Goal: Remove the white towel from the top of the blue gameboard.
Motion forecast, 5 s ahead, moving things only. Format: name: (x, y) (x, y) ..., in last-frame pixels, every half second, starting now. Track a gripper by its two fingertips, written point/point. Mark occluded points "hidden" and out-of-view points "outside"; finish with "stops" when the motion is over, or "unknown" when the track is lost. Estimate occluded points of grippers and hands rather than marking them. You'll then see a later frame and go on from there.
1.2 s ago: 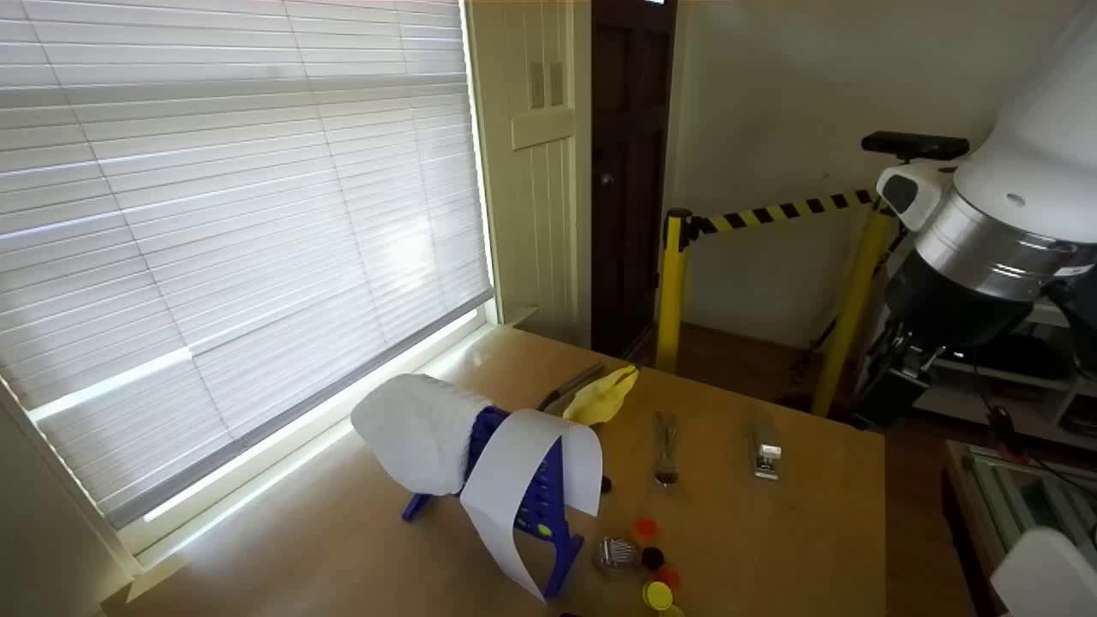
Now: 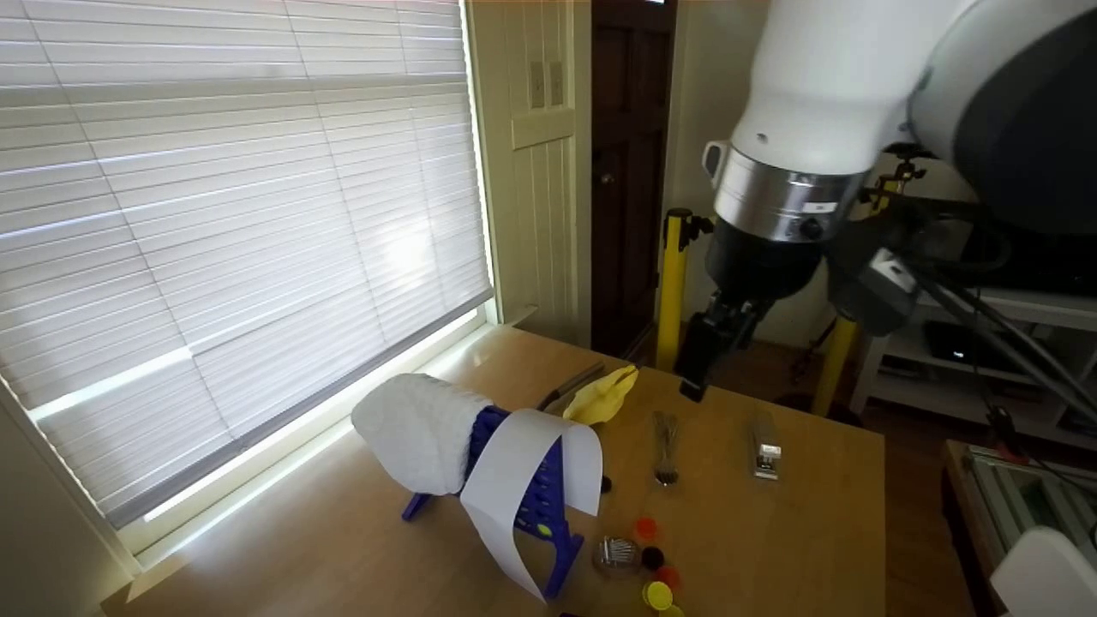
white towel: (422, 432) (422, 432) (422, 432) (422, 432) (422, 431) (427, 429) (424, 422) (422, 355) (502, 266) (614, 262) (671, 317)
gripper: (733, 344)/(691, 391) (604, 352)/(555, 388) (508, 369)/(454, 400) (472, 363)/(419, 394) (464, 374)/(435, 394) (449, 381)/(445, 383) (441, 377)/(438, 379) (428, 289)/(425, 291) (514, 195)/(511, 196) (621, 198)/(618, 199) (676, 260)/(674, 260)

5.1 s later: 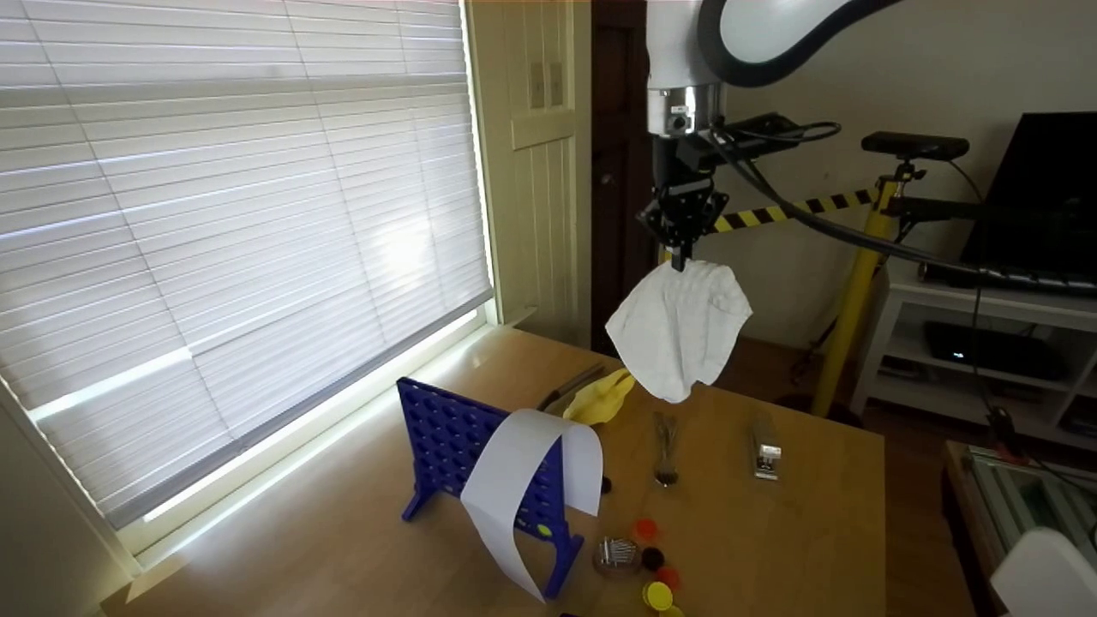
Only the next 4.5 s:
white towel: (679, 324) (704, 341) (711, 343) (730, 358) (774, 400) (795, 432) (788, 444) (782, 449) stops
gripper: (683, 266)/(681, 267) (709, 284)/(707, 285) (725, 287)/(724, 289) (729, 294)/(728, 296) (786, 346)/(786, 348) (813, 387)/(812, 389) (802, 395)/(801, 397) (797, 413)/(796, 415) (802, 422)/(800, 426) (798, 380)/(789, 404)

